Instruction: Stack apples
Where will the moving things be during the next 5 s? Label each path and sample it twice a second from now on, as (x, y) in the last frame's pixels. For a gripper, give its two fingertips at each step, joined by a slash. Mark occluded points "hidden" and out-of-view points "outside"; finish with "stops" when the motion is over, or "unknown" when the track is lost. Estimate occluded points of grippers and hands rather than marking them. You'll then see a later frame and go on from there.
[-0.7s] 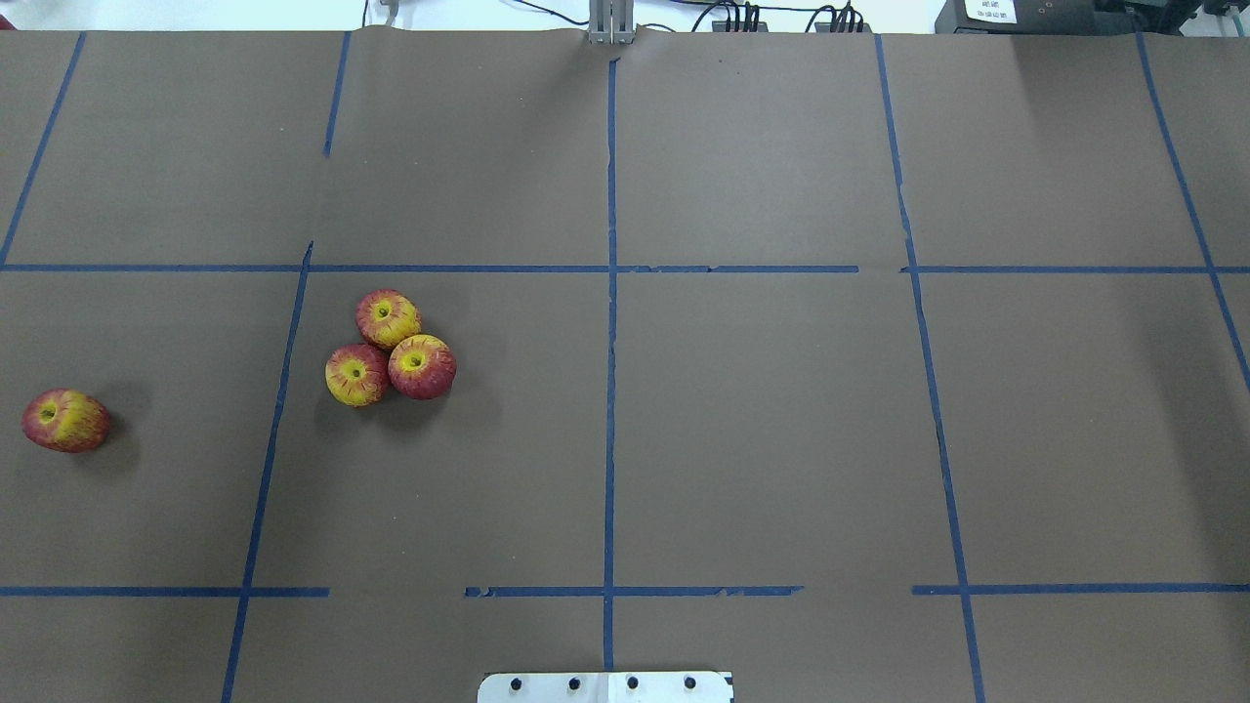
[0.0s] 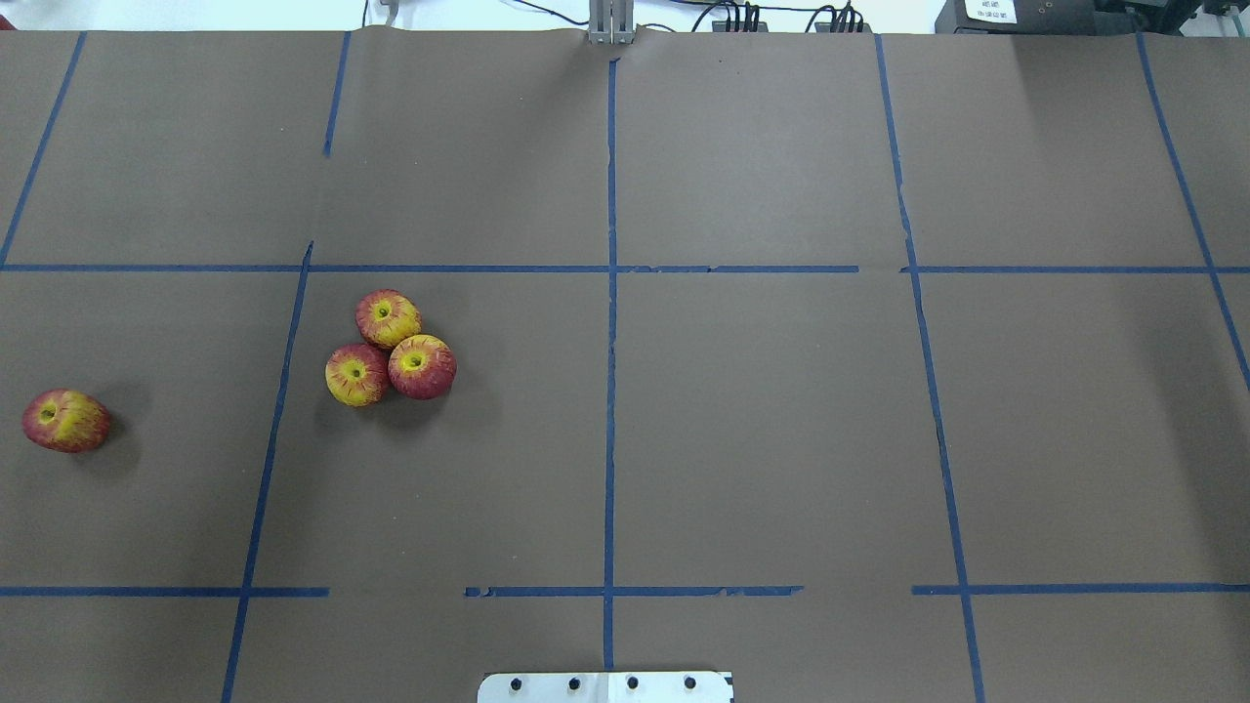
red-yellow apple: (66, 420) (66, 420) (66, 420) (66, 420) (69, 418) (74, 415) (79, 413) (176, 360) (289, 302) (327, 319) (360, 335)
black robot gripper: outside outside (0, 371)/(29, 367) (0, 383)/(65, 380) (8, 393)/(91, 393) (21, 400)/(103, 402) (34, 407)/(115, 412) (133, 358)/(214, 357) (246, 303)/(328, 295) (287, 323)/(367, 313) (323, 340)/(401, 329)

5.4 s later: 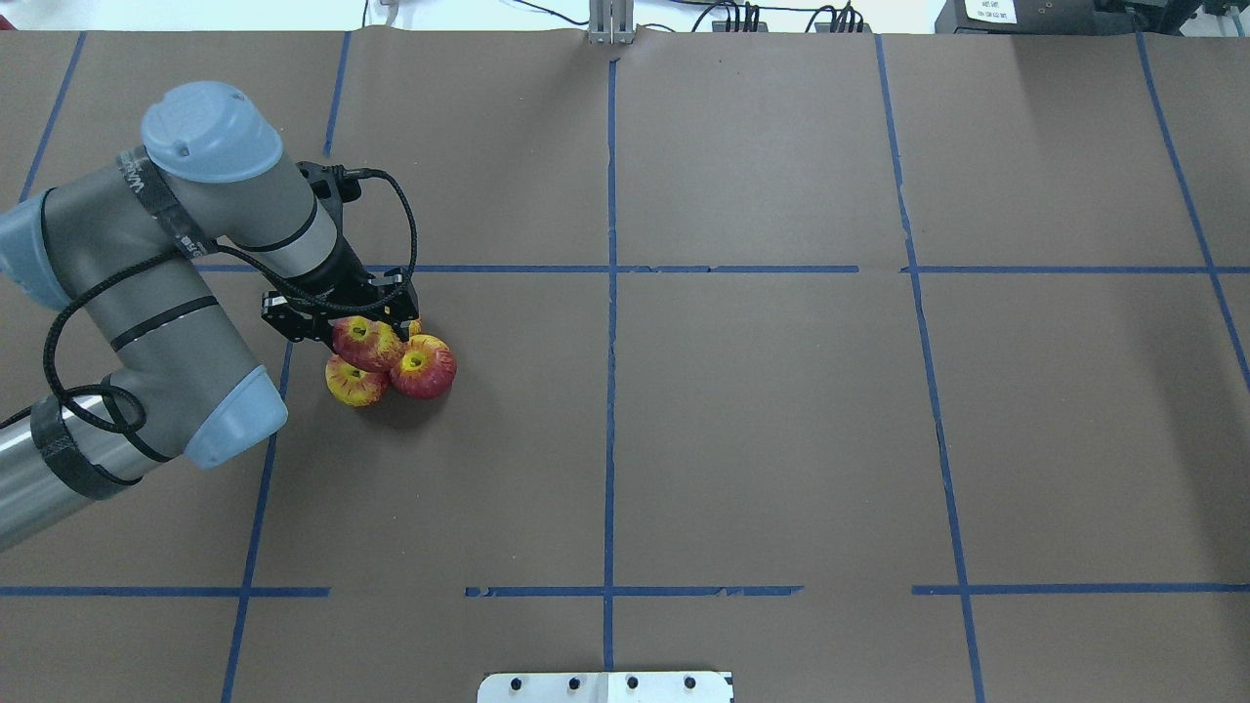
black robot gripper: (328, 342)/(406, 332) (330, 343)/(410, 334) (308, 326)/(391, 314) (283, 305)/(370, 291) (217, 256)/(311, 245) (123, 205)/(221, 201) outside outside outside outside outside

